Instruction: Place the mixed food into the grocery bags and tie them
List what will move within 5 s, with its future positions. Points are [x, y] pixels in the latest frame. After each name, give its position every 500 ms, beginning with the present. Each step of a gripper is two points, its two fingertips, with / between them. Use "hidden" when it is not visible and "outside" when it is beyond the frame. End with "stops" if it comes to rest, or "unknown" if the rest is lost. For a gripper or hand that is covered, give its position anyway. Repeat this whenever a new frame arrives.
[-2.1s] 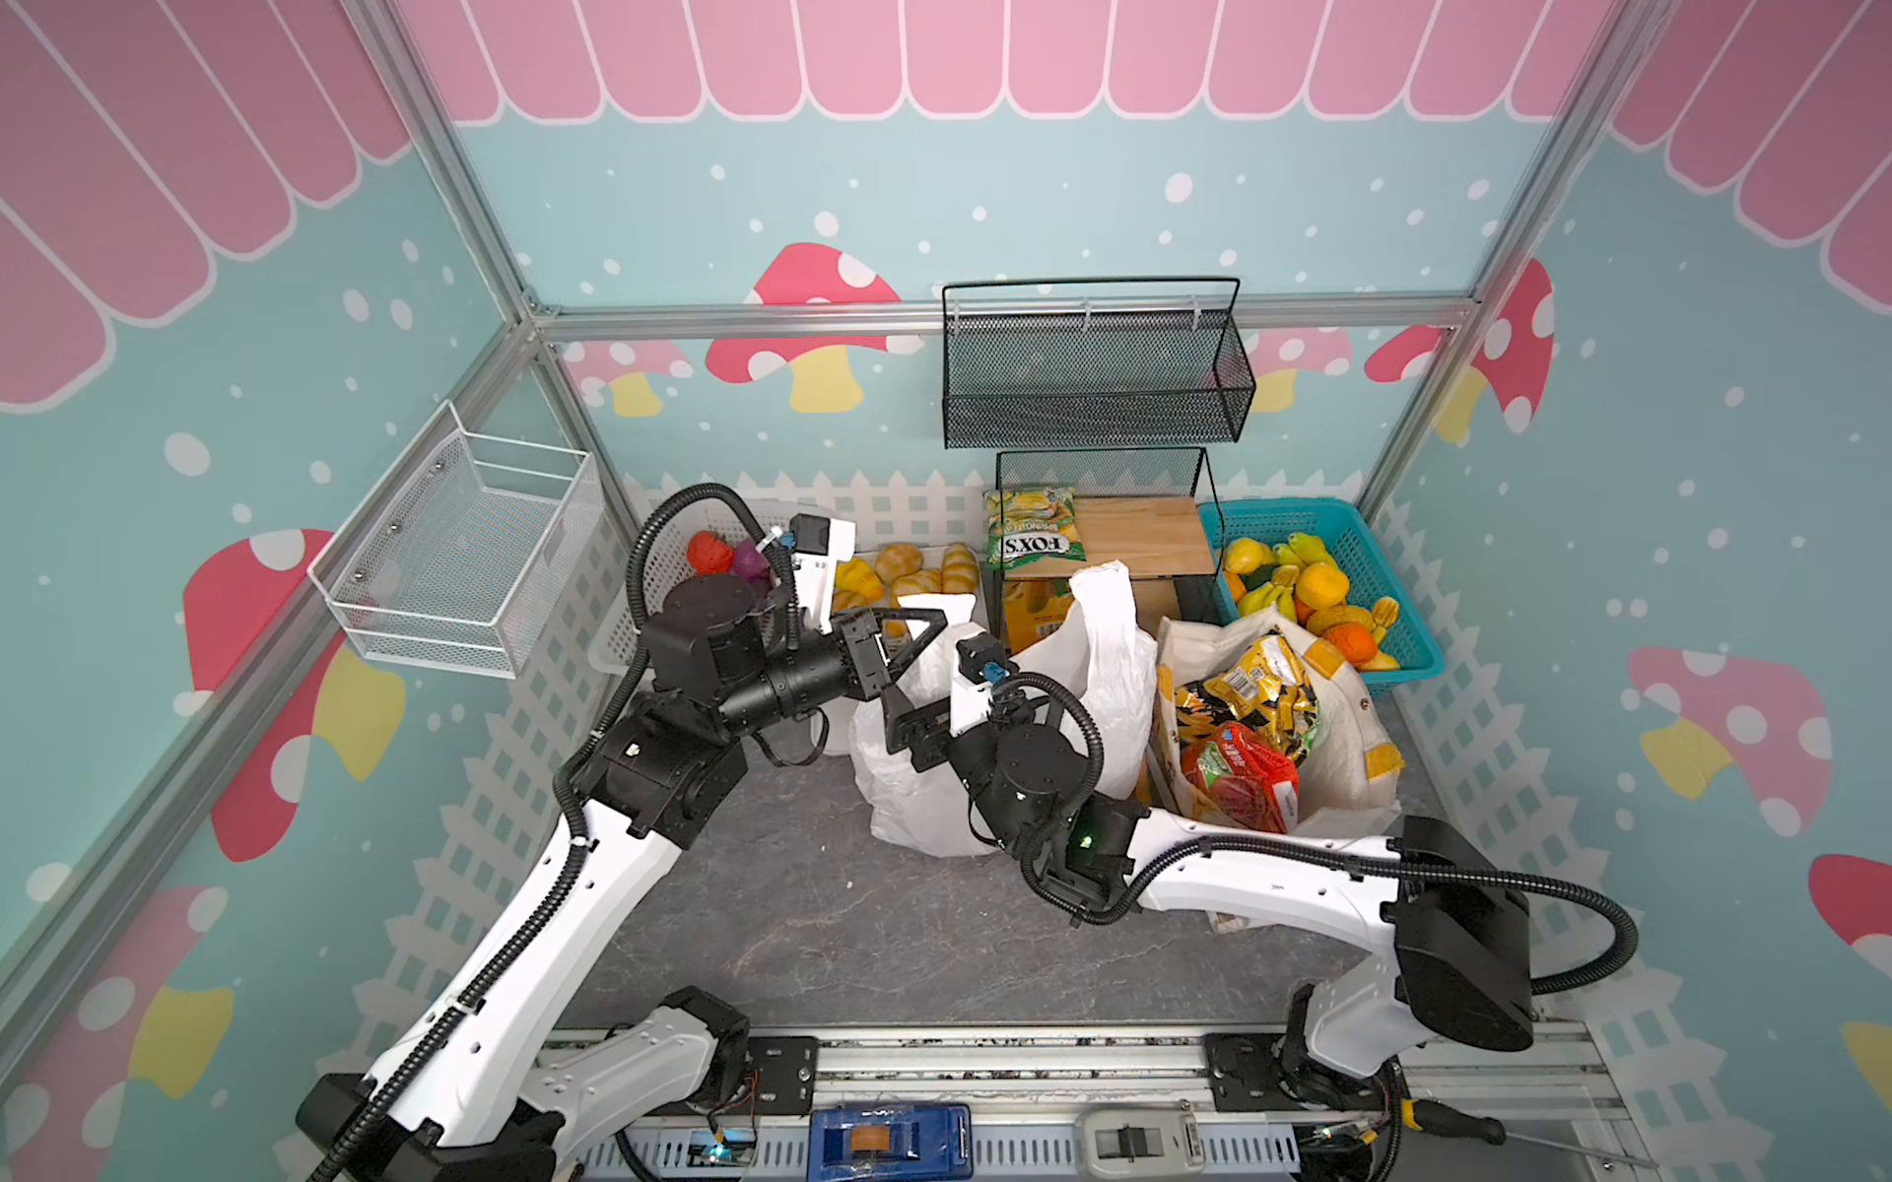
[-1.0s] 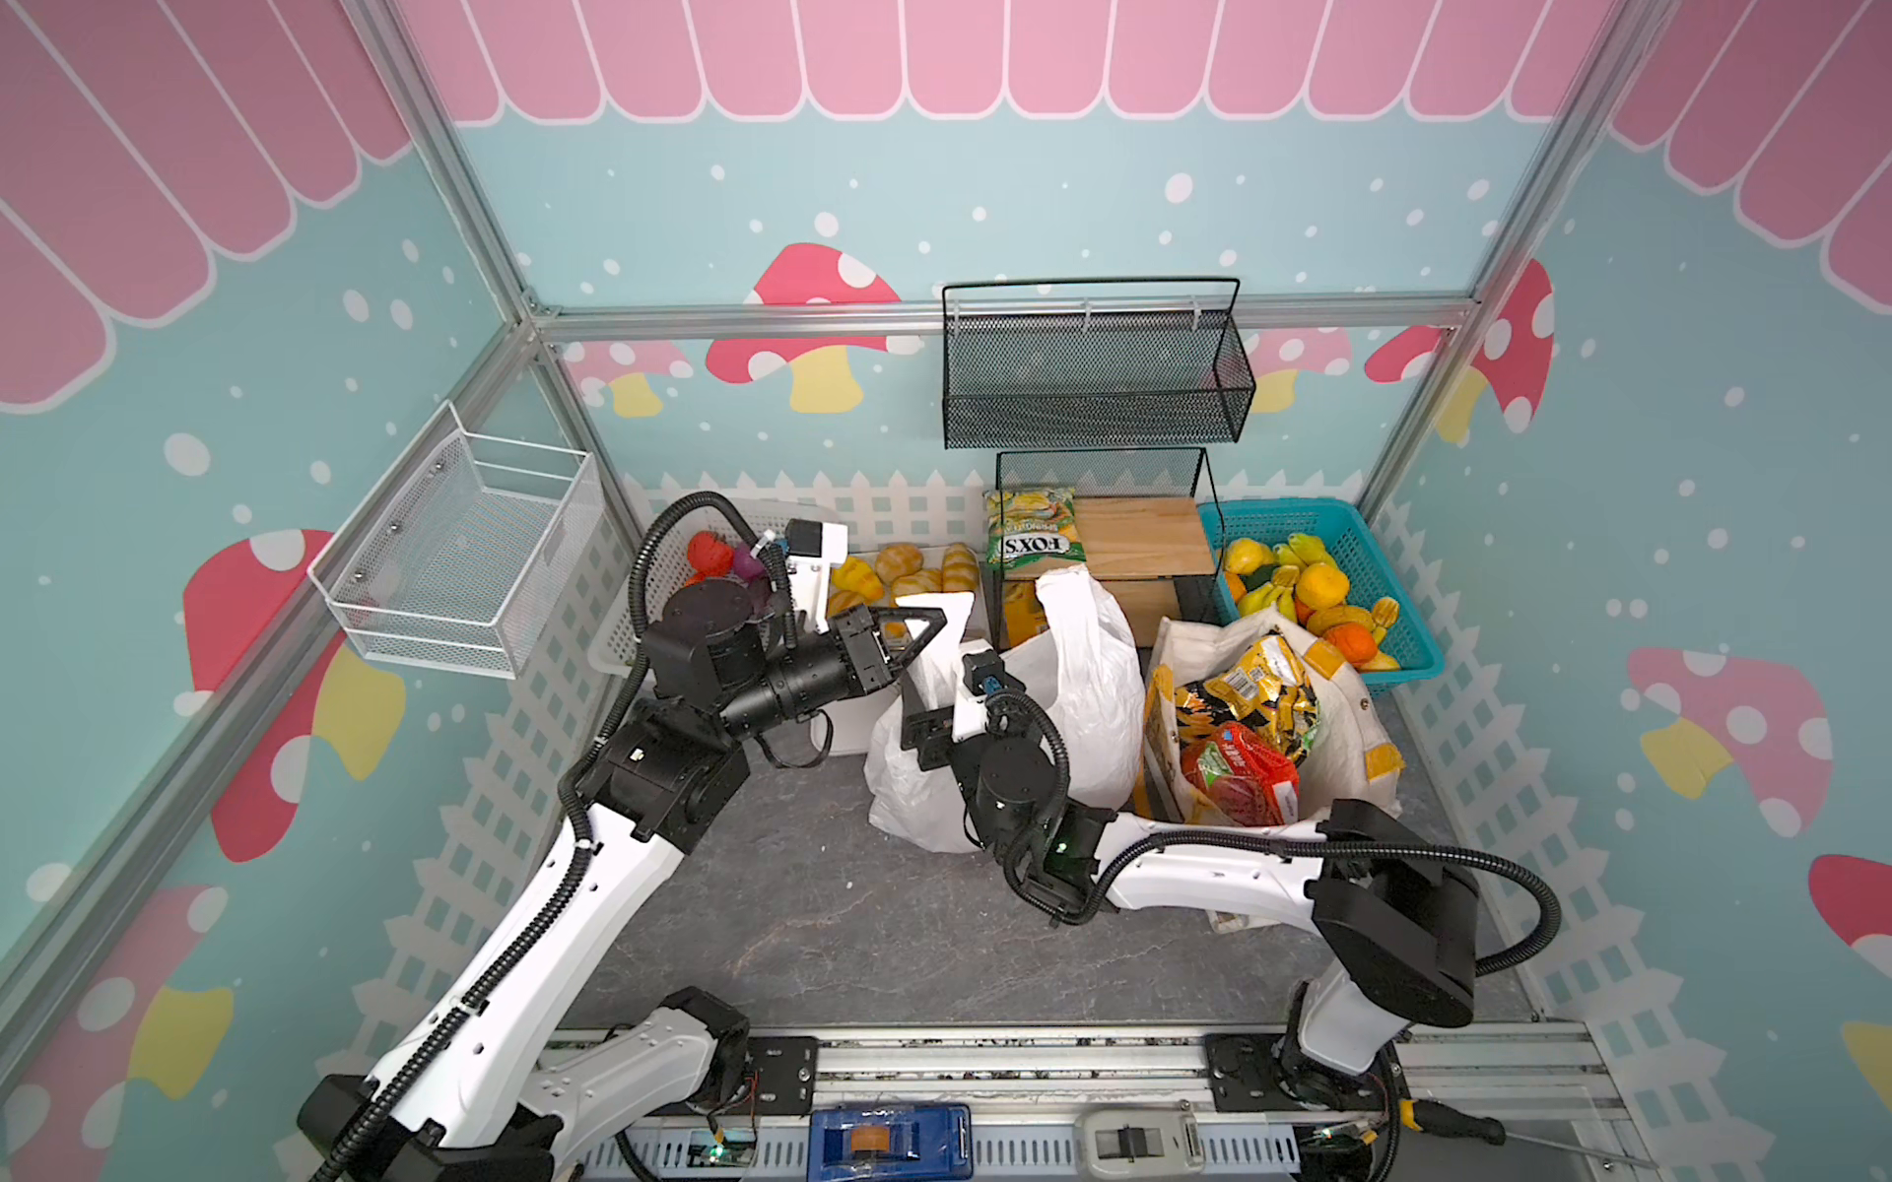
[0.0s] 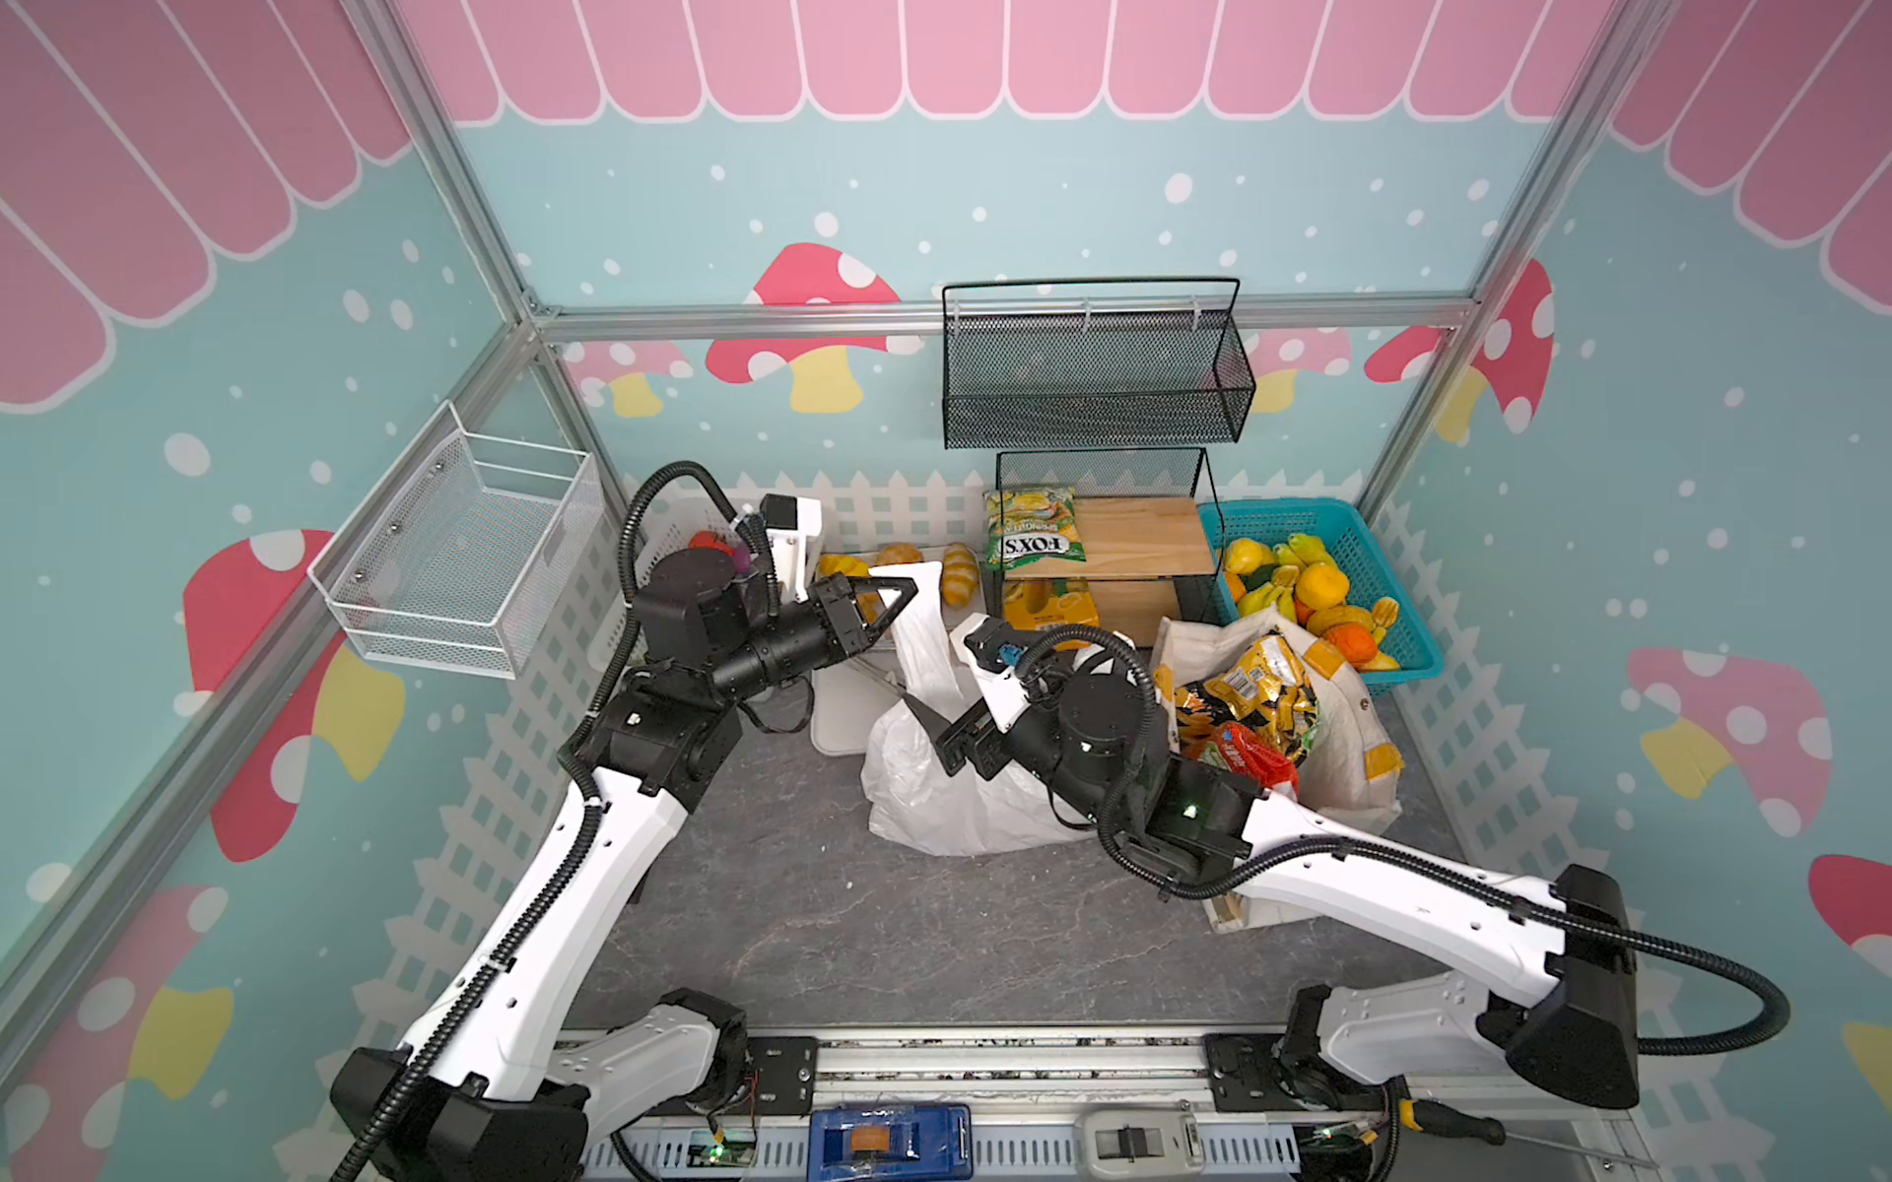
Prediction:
robot's left gripper: [913, 587]/[914, 587] [905, 581]/[905, 581] [900, 578]/[901, 578] [860, 575]/[890, 572] [948, 585]/[988, 626] [1091, 579]/[1132, 624] [1134, 603]/[1137, 606] [1125, 603]/[1125, 603] [1113, 620]/[1114, 620] [1104, 614]/[1104, 614] [1093, 614]/[1093, 614]
robot's right gripper: [907, 688]/[980, 636] [1015, 726]/[1076, 645] [1098, 697]/[1149, 655] [1091, 663]/[1104, 651] [1086, 657]/[1095, 649] [1088, 657]/[1095, 650] [1088, 672]/[1120, 643] [1061, 655]/[1126, 627] [1081, 645]/[1131, 640] [1069, 652]/[1129, 641] [1063, 663]/[1115, 651]

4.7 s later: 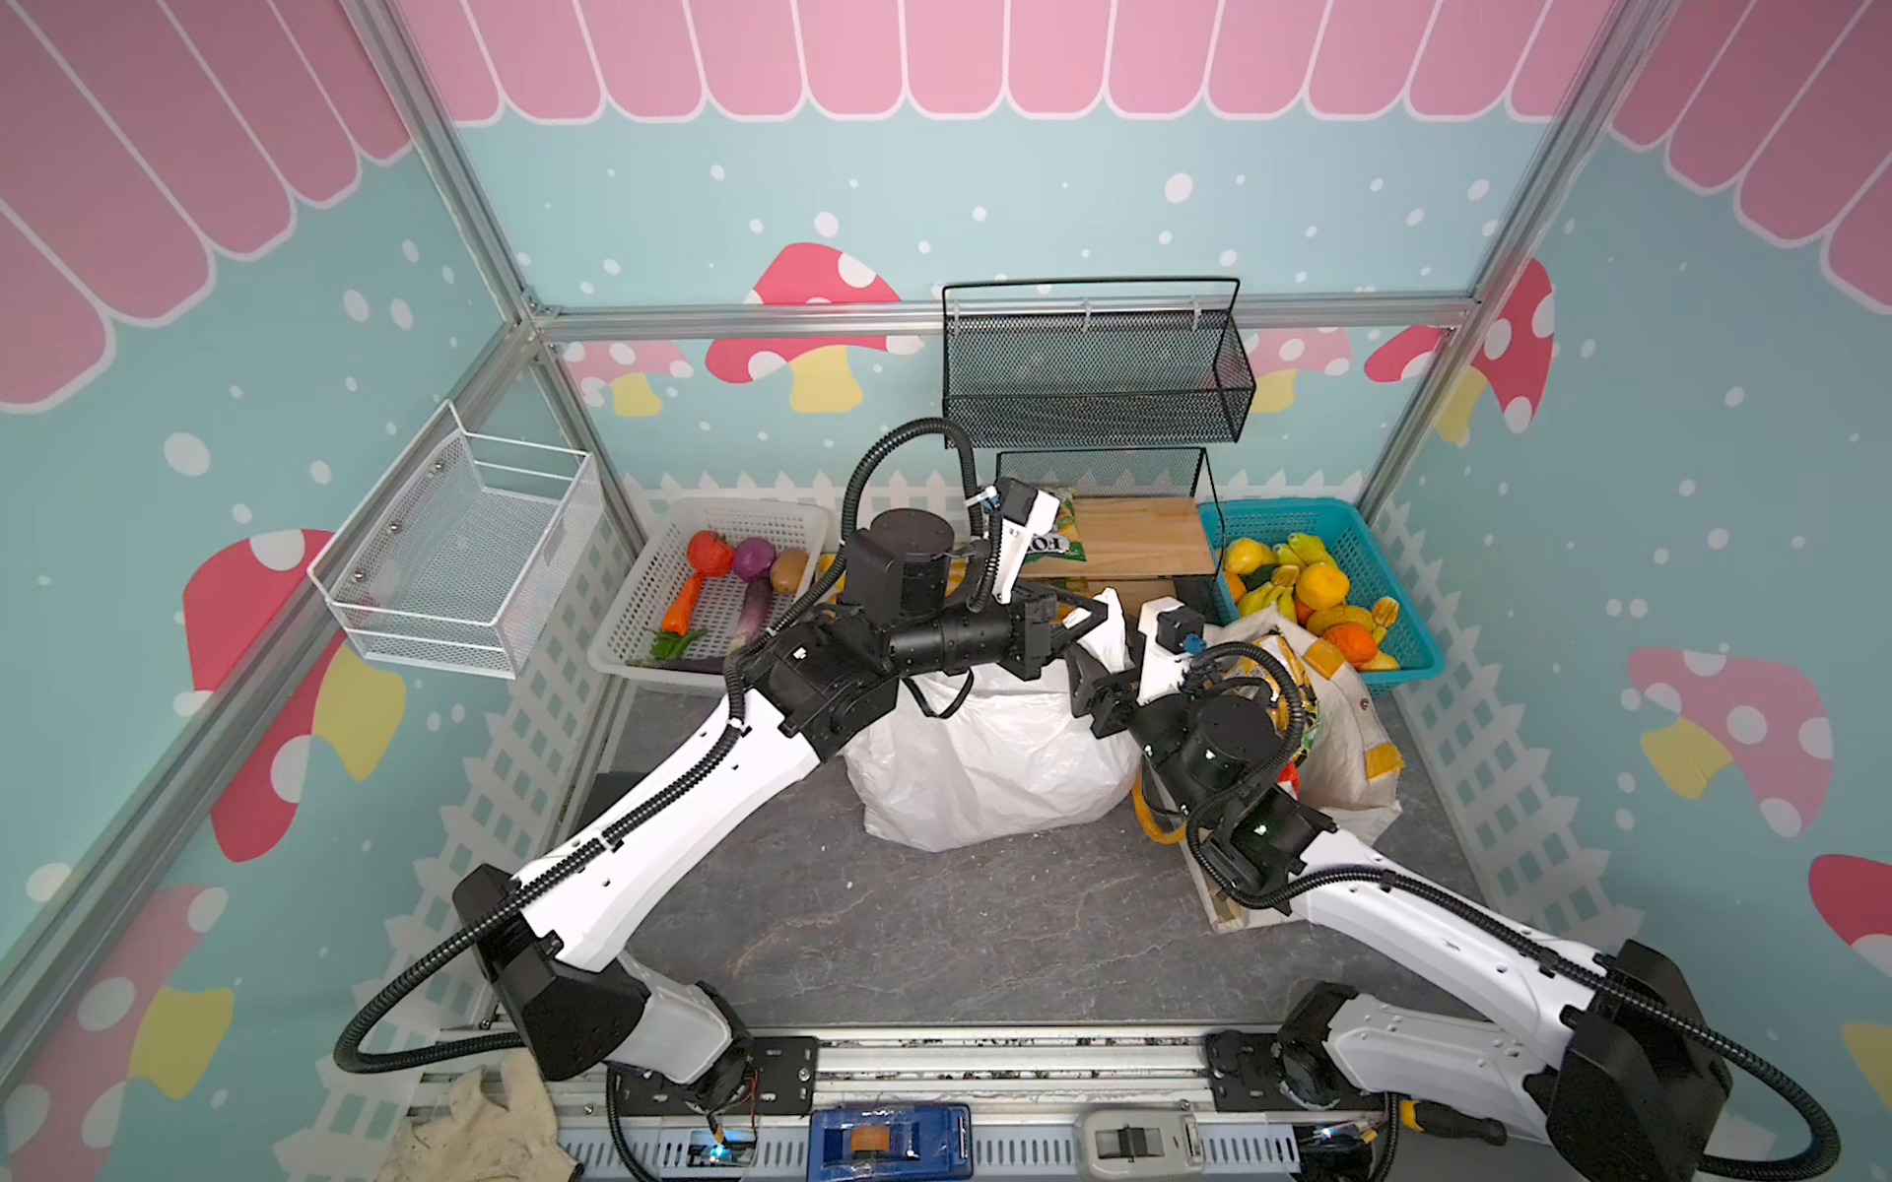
robot's left gripper: [1104, 612]/[1104, 612] [1086, 606]/[1086, 606] [1084, 604]/[1084, 604] [1083, 604]/[1083, 604] [1081, 603]/[1082, 603] [947, 602]/[992, 623] [882, 602]/[939, 628] [942, 586]/[960, 603] [1012, 664]/[1012, 665] [1022, 657]/[1022, 658] [1032, 655]/[1032, 655]
robot's right gripper: [1072, 633]/[1126, 624] [1059, 671]/[1121, 640] [1066, 667]/[1093, 614] [1061, 673]/[1063, 660] [1071, 670]/[1072, 658] [1084, 659]/[1084, 659] [1088, 651]/[1088, 650] [1090, 646]/[1090, 646] [1090, 616]/[1090, 615] [1083, 640]/[1083, 637] [1081, 656]/[1086, 635]

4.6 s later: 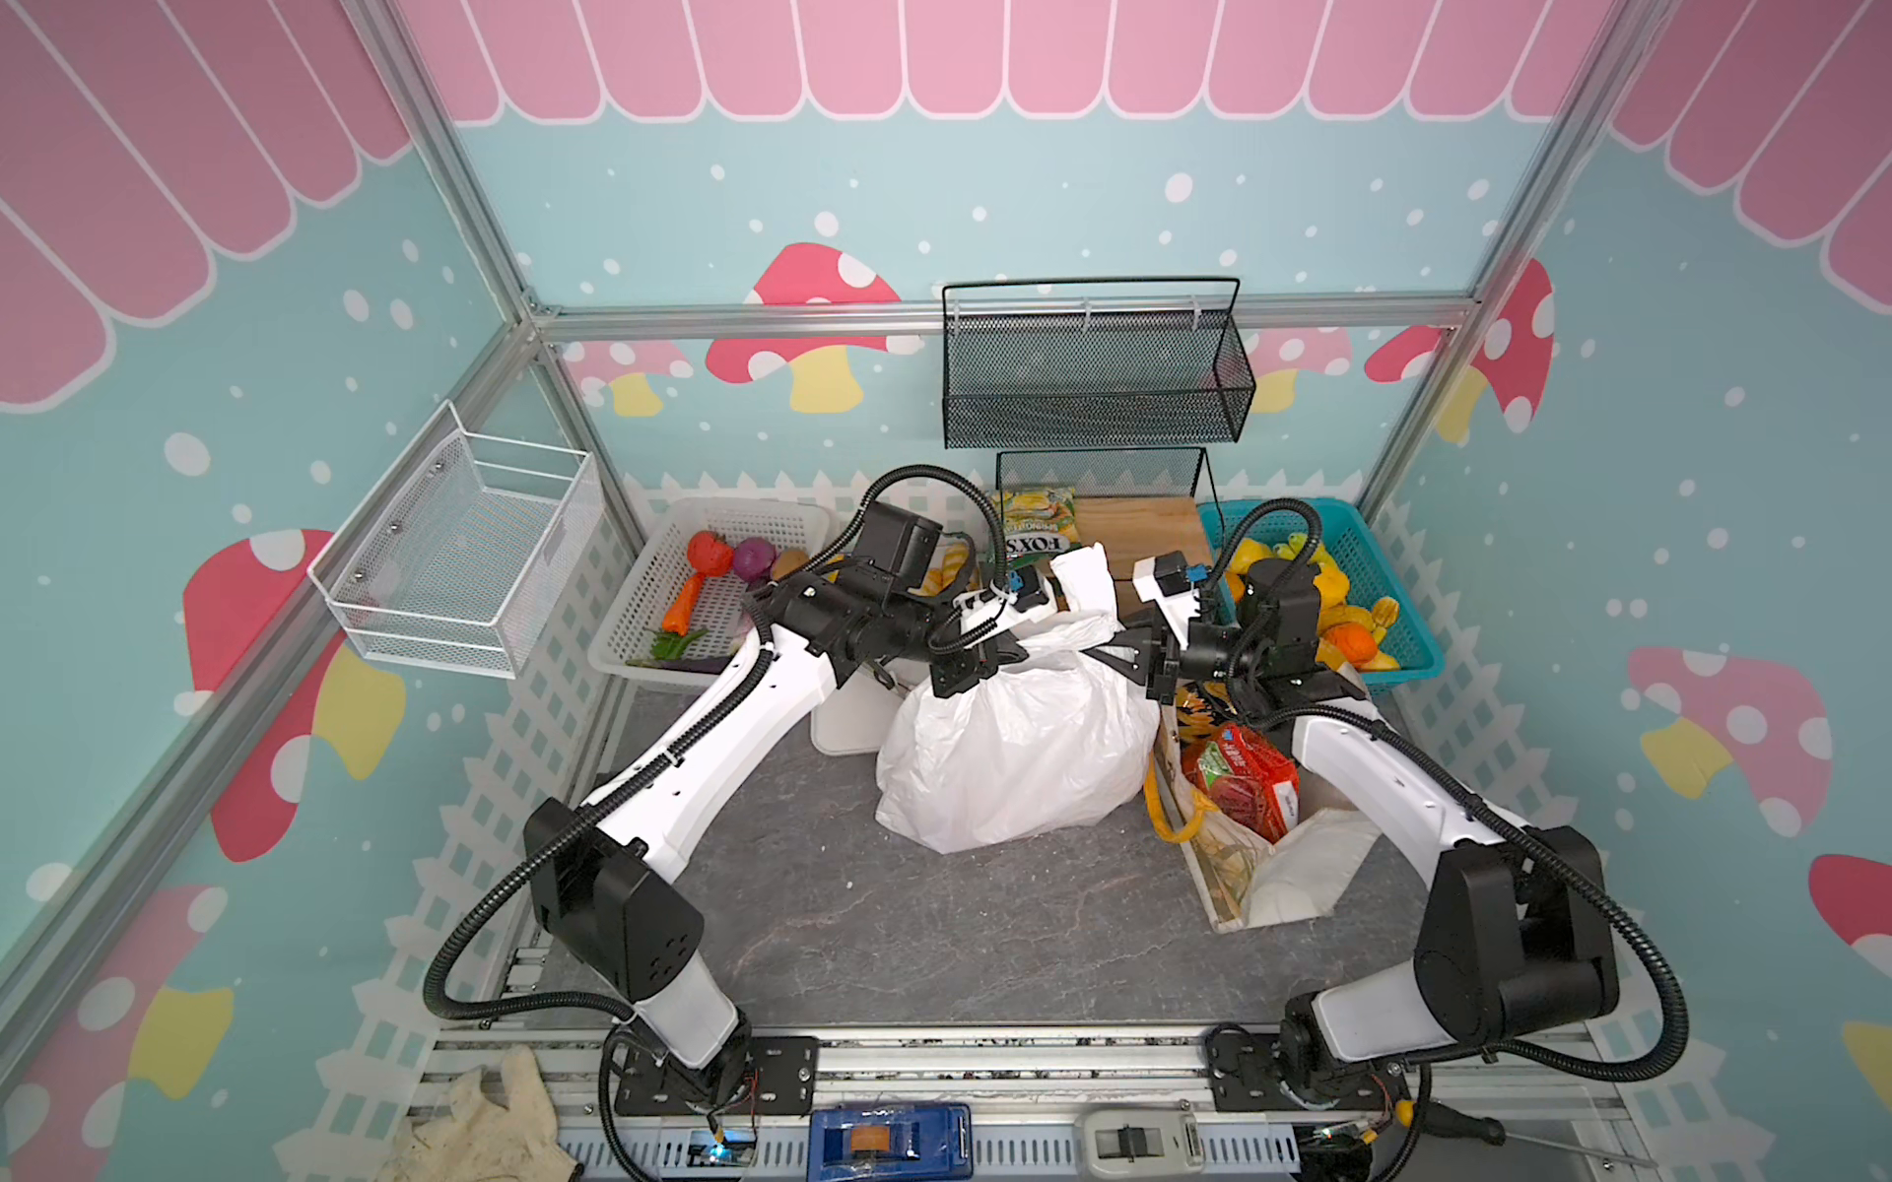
robot's left gripper: [1024, 655]/[1024, 656] [1033, 660]/[1034, 660] [1042, 653]/[1042, 654] [1042, 646]/[1042, 647] [1026, 610]/[1038, 644] [1086, 569]/[1097, 587] [1082, 583]/[1083, 583] [1073, 588]/[1074, 588] [1061, 694]/[1061, 695] [1050, 684]/[1051, 685] [1050, 683]/[1050, 684]

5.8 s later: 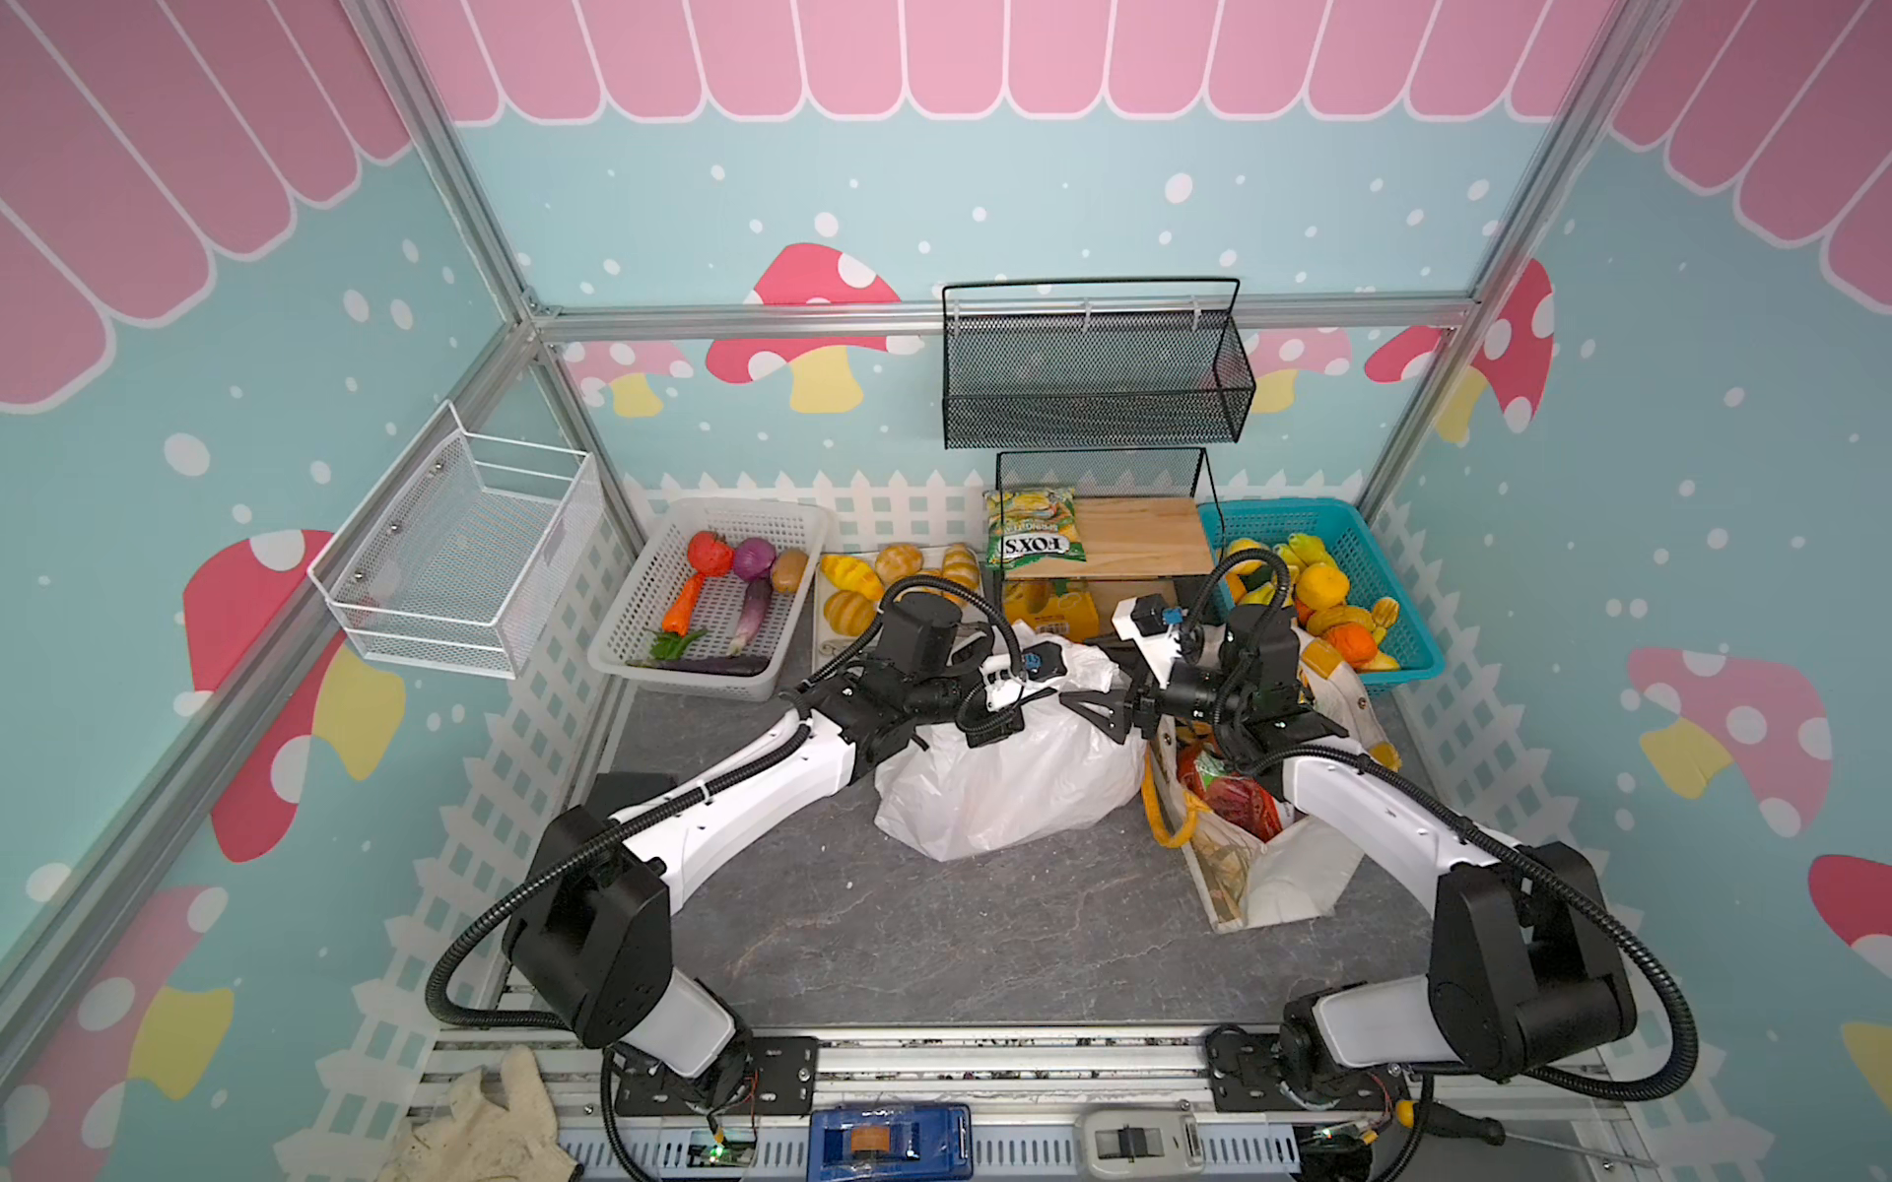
robot's left gripper: [1053, 689]/[1053, 690] [1052, 694]/[1052, 695] [1047, 672]/[1056, 711] [1024, 593]/[1041, 652] [1037, 621]/[1049, 674] [1045, 649]/[1045, 652] [1045, 657]/[1045, 658] [1043, 659]/[1043, 660] [1011, 649]/[1016, 676] [1026, 644]/[1033, 675] [1034, 657]/[1034, 659]
robot's right gripper: [1065, 691]/[1089, 648] [1064, 672]/[1081, 642] [1073, 652]/[1074, 650] [1072, 650]/[1072, 650] [1072, 651]/[1072, 650] [1073, 651]/[1075, 646] [1048, 674]/[1063, 633] [1050, 659]/[1058, 638] stops

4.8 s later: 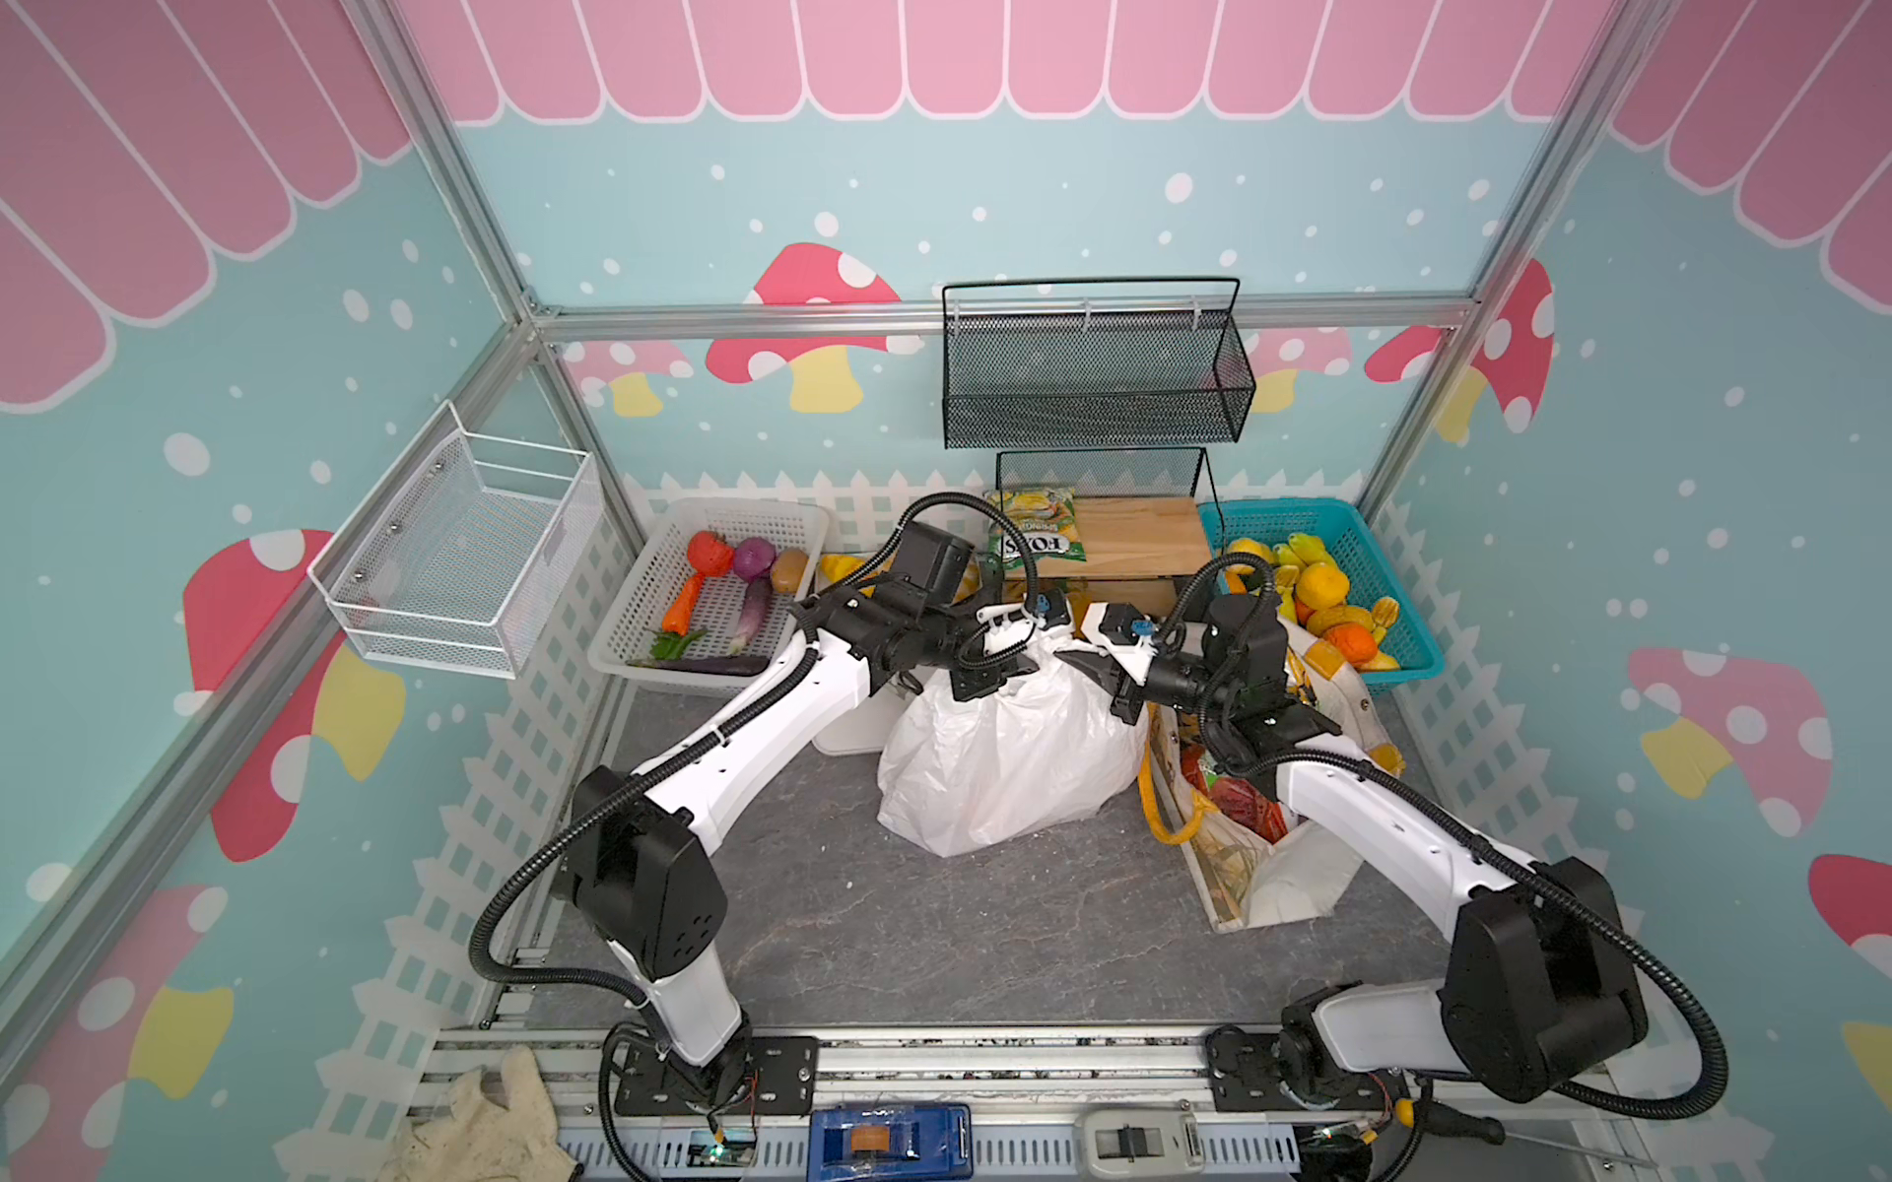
robot's left gripper: [1031, 651]/[1035, 668] [1038, 656]/[1038, 657] [1038, 661]/[1038, 662] [1017, 656]/[1018, 659] [1014, 643]/[1014, 644] [1021, 663]/[1021, 664] [1007, 640]/[1030, 671] [1013, 611]/[1036, 660] [1037, 624]/[1041, 632] stops

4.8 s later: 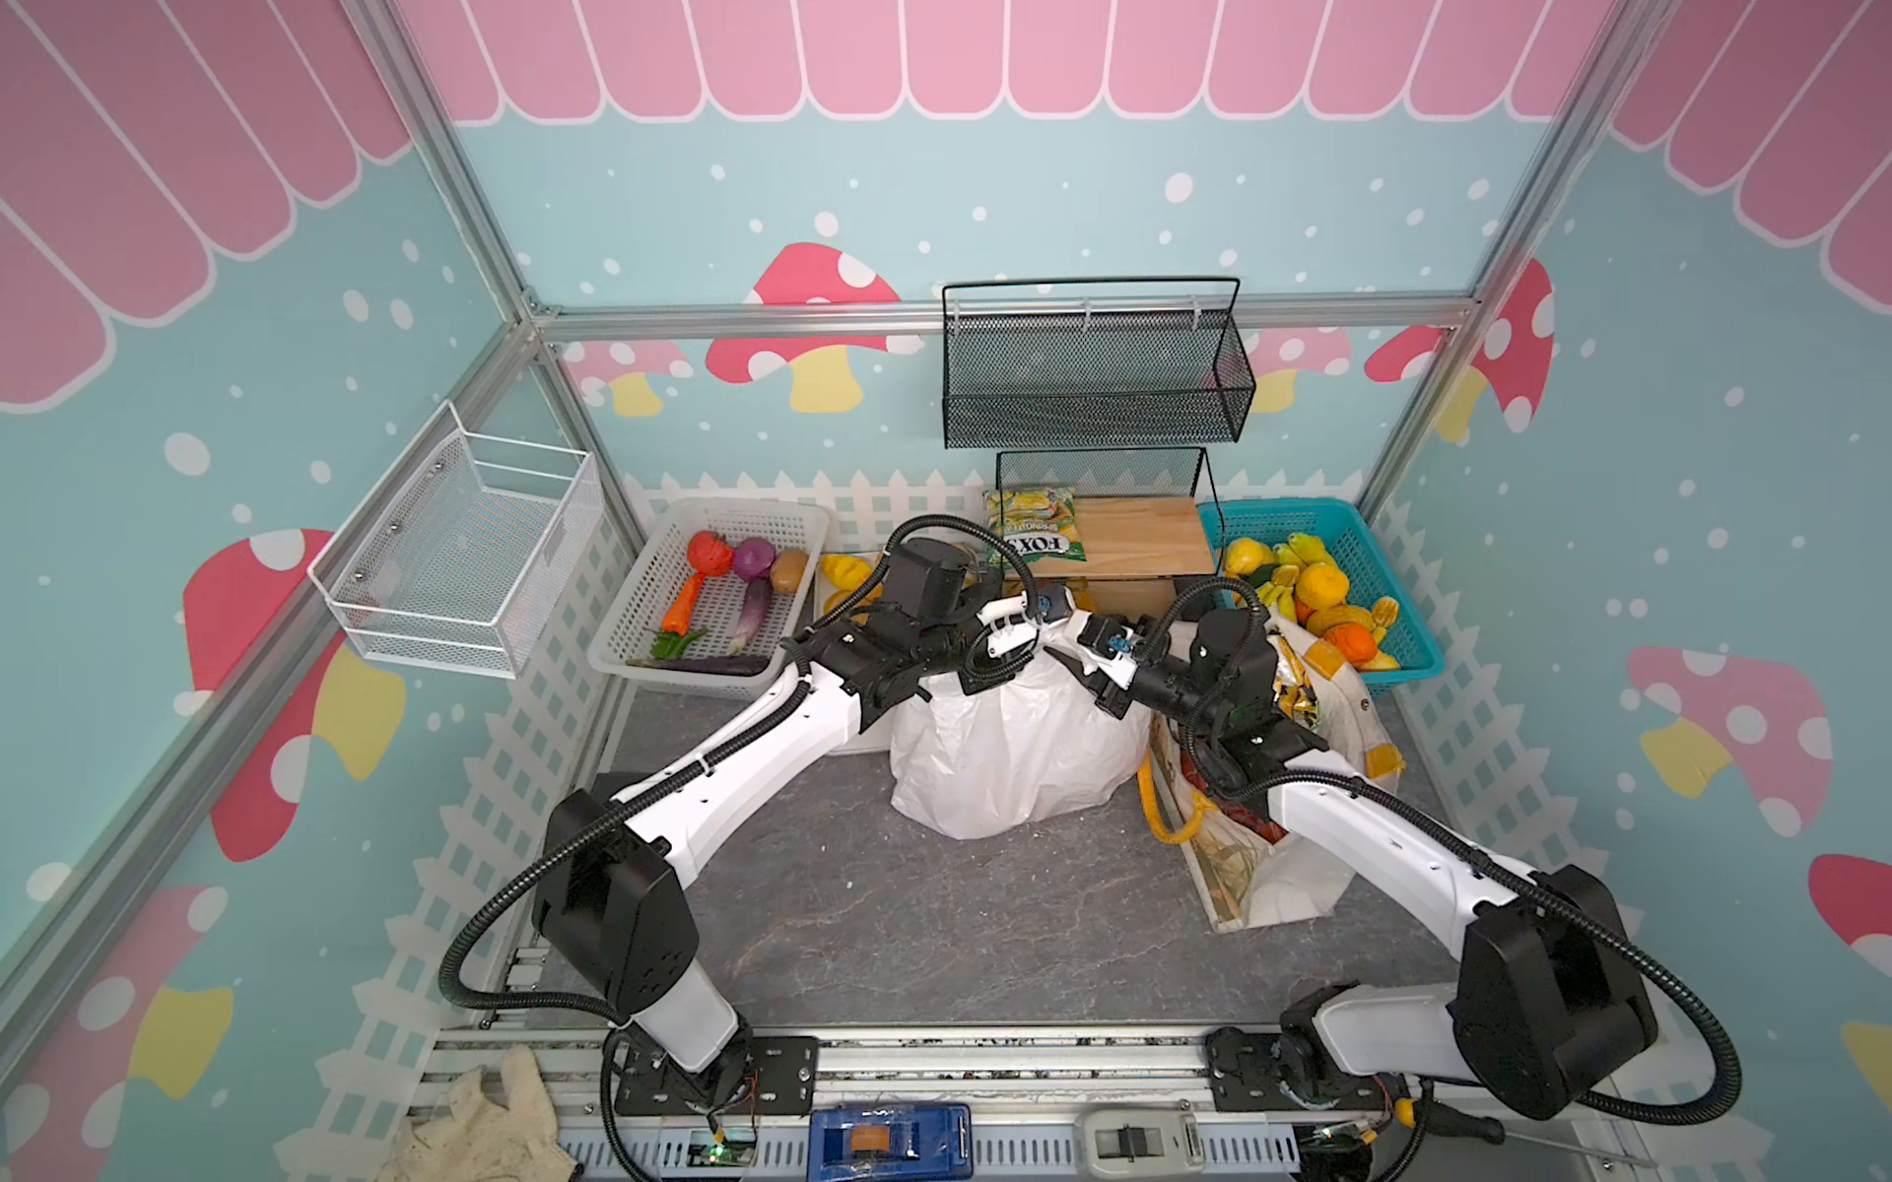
white plastic grocery bag: [1014, 730] [1014, 730] [1014, 730] [1023, 715] [1023, 733] [1023, 754] [1021, 772] [1017, 789] stops
robot's left gripper: [1036, 630]/[1038, 637] [1029, 627]/[1031, 634] [1020, 642]/[1023, 649] [1034, 645]/[1035, 646] [1062, 698]/[1063, 698] [1075, 706]/[1088, 713] [1062, 713]/[1091, 738] [979, 709]/[1006, 732] [1027, 766]/[1041, 782] [999, 740]/[1025, 772] [972, 710]/[995, 749]
robot's right gripper: [1050, 645]/[1067, 618] [1053, 621]/[1056, 617] [1074, 618]/[1075, 617] [1087, 599]/[1088, 598] [1067, 631]/[1068, 630] [1061, 657]/[1061, 656] [1050, 677]/[1050, 677] [1041, 693]/[1042, 692] [1032, 693]/[1033, 692] stops

